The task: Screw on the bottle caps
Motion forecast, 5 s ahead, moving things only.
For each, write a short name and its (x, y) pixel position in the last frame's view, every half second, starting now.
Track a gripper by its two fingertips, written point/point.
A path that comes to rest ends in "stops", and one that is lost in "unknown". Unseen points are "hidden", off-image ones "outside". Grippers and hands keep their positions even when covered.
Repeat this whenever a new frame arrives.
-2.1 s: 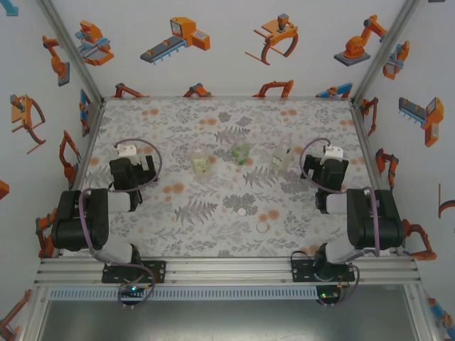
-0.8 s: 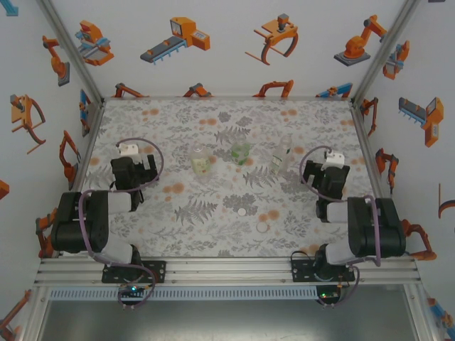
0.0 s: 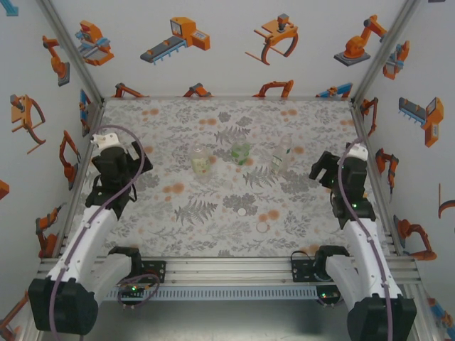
clear plastic bottle with green and white label: (282, 157) (282, 157) (282, 157) (282, 157) (283, 153) (280, 154) (256, 171) (242, 177) (236, 177) (228, 175) (221, 177)
robot's left gripper: (115, 157)/(140, 147) (125, 155)/(151, 152) (125, 160)/(150, 158) (126, 161)/(151, 159) (127, 161)/(152, 159) (159, 157)/(179, 168) (209, 175)/(218, 199) (228, 177)/(233, 206) (219, 173)/(227, 202) (232, 168)/(239, 197) (235, 175)/(238, 191)
robot's right gripper: (321, 157)/(338, 164) (299, 163)/(315, 165) (283, 150)/(301, 145) (274, 148)/(288, 140) (276, 144)/(285, 138) (276, 141)/(286, 135) (248, 164)/(253, 154) (231, 174)/(230, 160) (232, 175)/(230, 159) (222, 178)/(220, 161) (222, 178)/(221, 161)

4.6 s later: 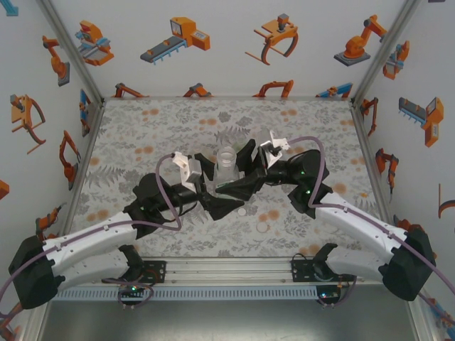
clear plastic bottle with green and white label: (227, 174) (220, 177) (213, 180) (200, 183) (197, 183) (197, 183) (199, 183) stops
robot's left gripper: (233, 168)/(239, 196) (235, 176)/(237, 192) (213, 180)/(218, 196) (194, 183)/(202, 198) stops
robot's right gripper: (223, 177)/(220, 160) (222, 178)/(221, 161) (235, 177)/(242, 155) (250, 172)/(264, 165) (258, 203)/(272, 202) (258, 207)/(273, 206) (251, 212)/(265, 211) (251, 213)/(264, 212) (254, 212)/(268, 212) (255, 216)/(268, 215) (256, 216)/(268, 216)

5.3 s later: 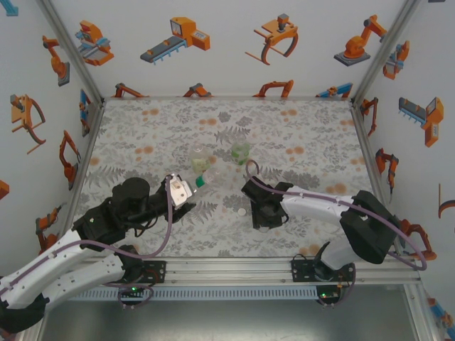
clear plastic bottle with green and white label: (202, 183) (203, 183) (206, 194) (209, 204) (215, 212) (218, 214) stops
large white bottle cap: (262, 227) (262, 227) (259, 217) (257, 206) (251, 204) (244, 208) (242, 210) stops
robot's left gripper: (193, 184)/(200, 199) (193, 184)/(200, 200) (197, 188)/(203, 204) (206, 200)/(209, 216) (210, 208)/(211, 225) (211, 212)/(212, 228) (211, 213)/(211, 229) stops
robot's right gripper: (256, 216)/(268, 216) (257, 216)/(268, 215) (255, 200)/(265, 199) (250, 200)/(255, 190) (246, 207)/(247, 192) (239, 212)/(238, 197) (235, 215)/(233, 200) (235, 216)/(233, 201) (234, 216)/(232, 201) (233, 217)/(231, 202) (230, 213)/(231, 200)

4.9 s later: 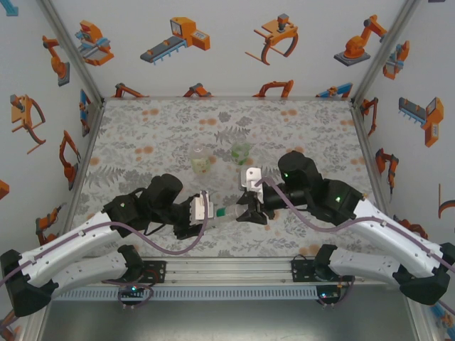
clear plastic bottle with green and white label: (219, 216) (216, 213) (214, 209) (214, 205) (214, 197) (216, 193) (218, 194) stops
large white bottle cap: (240, 211) (235, 206) (231, 199) (231, 194) (231, 185) (232, 182) (236, 184) (240, 187) stops
robot's left gripper: (211, 215)/(211, 231) (206, 213)/(207, 228) (202, 208)/(205, 223) (203, 202)/(206, 217) (203, 195)/(208, 211) (214, 192)/(219, 207) (215, 192)/(219, 208) (215, 193)/(219, 208) (215, 193)/(219, 208) (217, 191)/(222, 206) (219, 190)/(223, 206)
robot's right gripper: (231, 214)/(231, 200) (229, 199)/(234, 192) (229, 186)/(236, 189) (232, 182)/(238, 186) (225, 172)/(233, 176) (229, 168)/(241, 173) (228, 169)/(242, 174) (225, 168)/(241, 174) (224, 169)/(241, 174) (222, 167)/(240, 172) (231, 159)/(251, 162)

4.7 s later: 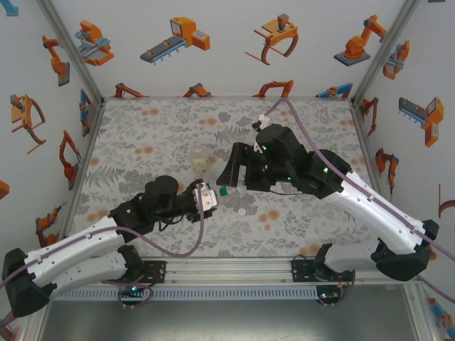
large white bottle cap: (242, 185) (238, 184) (235, 182) (233, 181) (233, 184) (234, 185) (236, 185) (237, 185) stops
robot's left gripper: (219, 190)/(223, 206) (219, 189)/(223, 205) (221, 193)/(225, 209) (225, 198)/(225, 215) (225, 201)/(225, 218) (225, 202)/(225, 219) (227, 204)/(226, 221) (227, 204)/(226, 221) (228, 205)/(227, 222) (229, 204)/(227, 221) (231, 202)/(230, 219)
robot's right gripper: (222, 166)/(241, 171) (239, 157)/(258, 159) (259, 156)/(270, 146) (242, 185)/(246, 157) (235, 189)/(237, 163) (235, 189)/(236, 167) (233, 190)/(235, 169) (236, 187)/(237, 170) stops

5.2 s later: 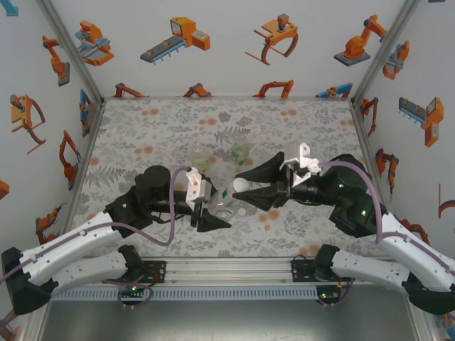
clear plastic bottle with green and white label: (227, 198) (231, 185) (234, 171) (237, 161) (237, 163) (232, 177) (224, 198) (219, 211) (219, 213) stops
large white bottle cap: (241, 185) (244, 171) (246, 157) (248, 146) (247, 148) (242, 163) (236, 186) (232, 201) (232, 203) stops
robot's left gripper: (233, 202)/(231, 219) (231, 189)/(234, 206) (235, 164)/(243, 179) (239, 157)/(247, 172) (240, 159)/(248, 174) (231, 185)/(236, 201) (223, 201)/(226, 217) (217, 212)/(219, 228) stops
robot's right gripper: (238, 186)/(240, 170) (237, 172)/(242, 158) (242, 139)/(251, 133) (240, 144)/(256, 135) (245, 152)/(261, 141) (263, 154)/(279, 142) (235, 176)/(247, 163) (238, 202)/(238, 180) (226, 213)/(219, 189) (223, 213)/(217, 193) (223, 214)/(218, 196)

